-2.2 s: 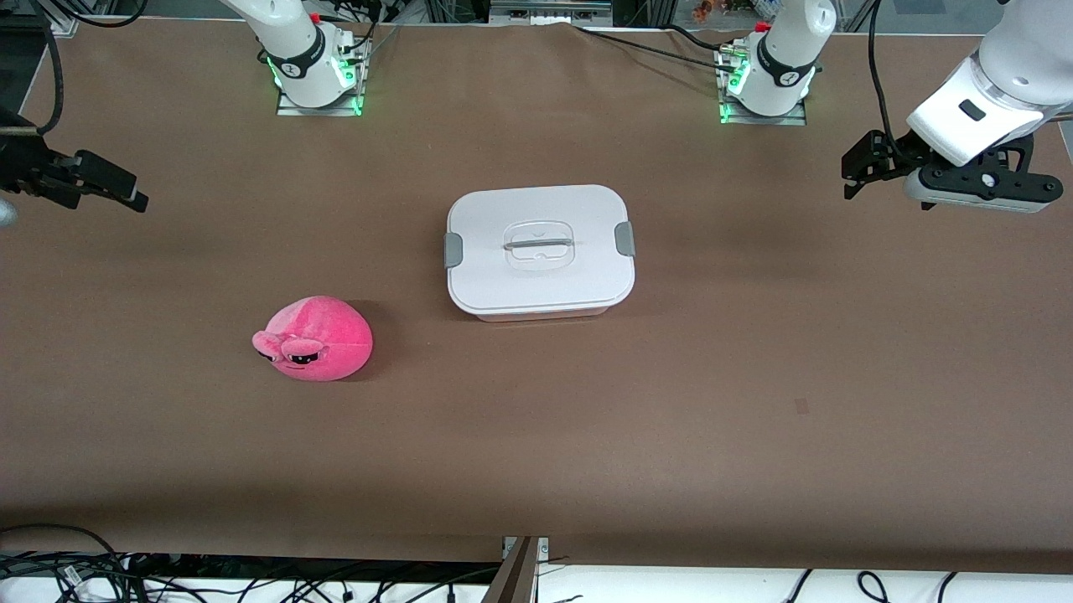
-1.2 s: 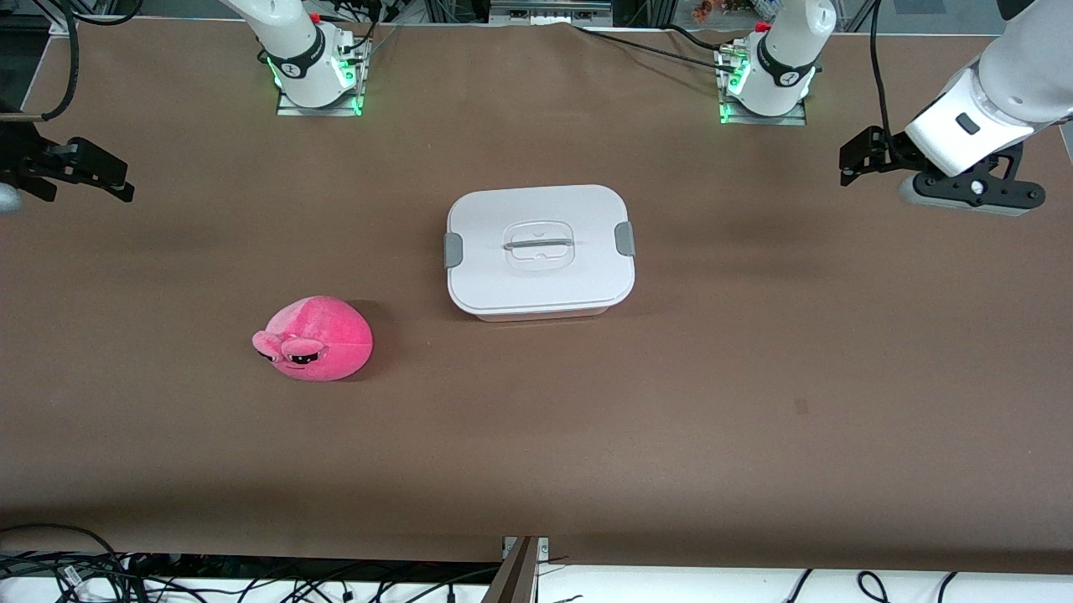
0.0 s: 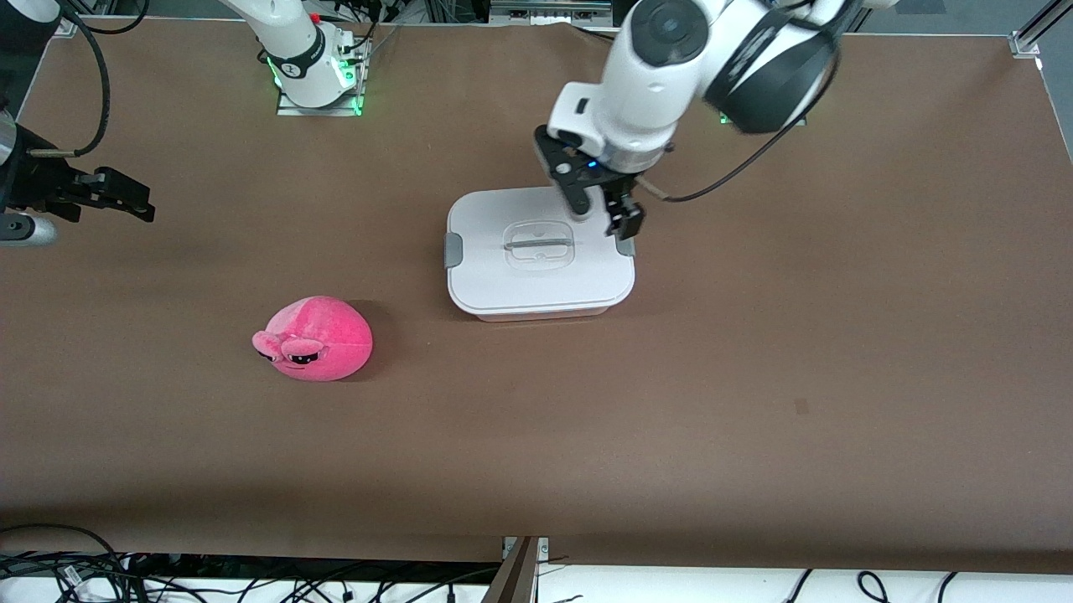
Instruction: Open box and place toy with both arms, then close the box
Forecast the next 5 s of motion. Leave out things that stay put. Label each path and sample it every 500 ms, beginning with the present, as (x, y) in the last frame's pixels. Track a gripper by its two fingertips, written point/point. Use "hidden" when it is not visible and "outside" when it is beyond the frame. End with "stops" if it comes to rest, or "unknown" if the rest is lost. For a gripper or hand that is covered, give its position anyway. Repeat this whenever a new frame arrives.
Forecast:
white box lid with handle: (540, 250) (540, 250) (540, 250) (542, 247) (575, 208) (697, 219) (824, 236) (947, 250) (954, 255) stops
pink plush toy: (314, 338) (314, 338) (314, 338) (314, 338) (314, 338) (318, 340) (330, 327) (344, 311) (415, 264) (459, 254) (493, 252)
robot's left gripper: (583, 188)/(607, 236) (535, 219)/(546, 265) (536, 230)/(542, 261) (539, 243)/(540, 247) (561, 201)/(562, 205) (686, 203)/(687, 207) (909, 247)/(910, 251) (974, 255)/(975, 260) (965, 261)/(966, 265) stops
robot's right gripper: (81, 215)/(149, 216) (104, 219)/(168, 217) (202, 296)/(261, 289) (229, 321)/(285, 314) (258, 328)/(308, 324) (275, 337)/(312, 335) (291, 338)/(296, 338) (311, 311)/(315, 309) (408, 252)/(411, 249) (476, 216)/(478, 212) (496, 237)/(497, 234)

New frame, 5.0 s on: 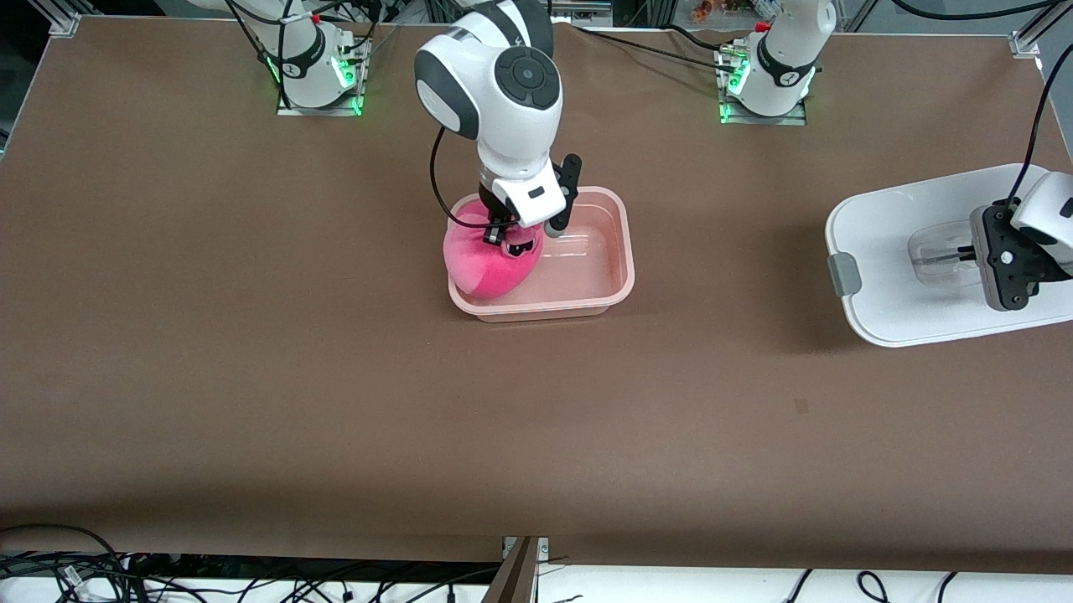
white box lid with handle: (954, 255) (954, 255) (953, 255) (951, 255) (935, 258) (868, 260) (764, 256) (698, 256) (647, 259) (604, 258) (575, 253)
pink plush toy: (493, 251) (503, 262) (518, 266) (538, 265) (543, 265) (543, 265) (543, 265) (543, 265) (543, 265) hidden hidden
robot's left gripper: (965, 261)/(966, 265) (965, 261)/(966, 265) (964, 261)/(965, 266) (963, 262)/(964, 266) (955, 262)/(956, 267) (859, 260)/(860, 264) (757, 255)/(757, 260) (690, 255)/(691, 259) (647, 257)/(647, 262) (607, 256)/(607, 260) (578, 254)/(579, 258)
robot's right gripper: (496, 236)/(497, 233) (505, 255)/(506, 251) (518, 282)/(531, 252) (528, 282)/(550, 244) (362, 296)/(415, 259) (175, 233)/(246, 207) (114, 197)/(182, 180) (100, 179)/(169, 164) (92, 187)/(163, 173) (72, 186)/(146, 175) (74, 187)/(147, 176)

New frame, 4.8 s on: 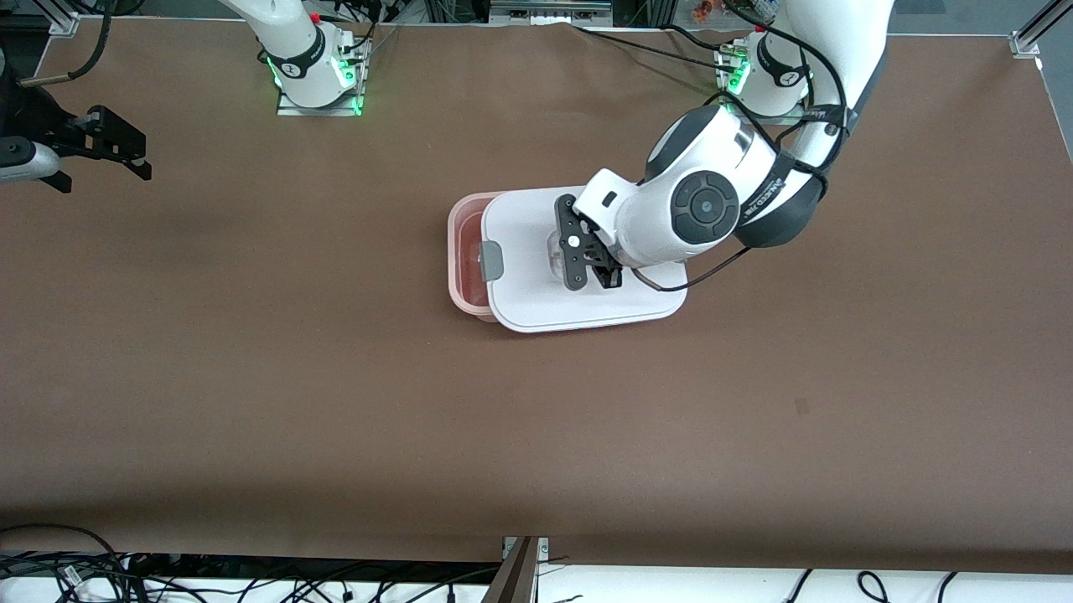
white box lid with handle: (583, 256) (565, 249) (563, 245) (550, 248) (547, 248) stops
robot's left gripper: (588, 254)/(588, 258) (566, 246)/(567, 249) (564, 241)/(564, 245) (551, 244)/(552, 248) (538, 246)/(538, 250) (538, 246)/(538, 250) (538, 246)/(538, 249) (539, 246)/(539, 250) (540, 232)/(542, 257) (613, 208)/(633, 259) (802, 237)/(856, 285)

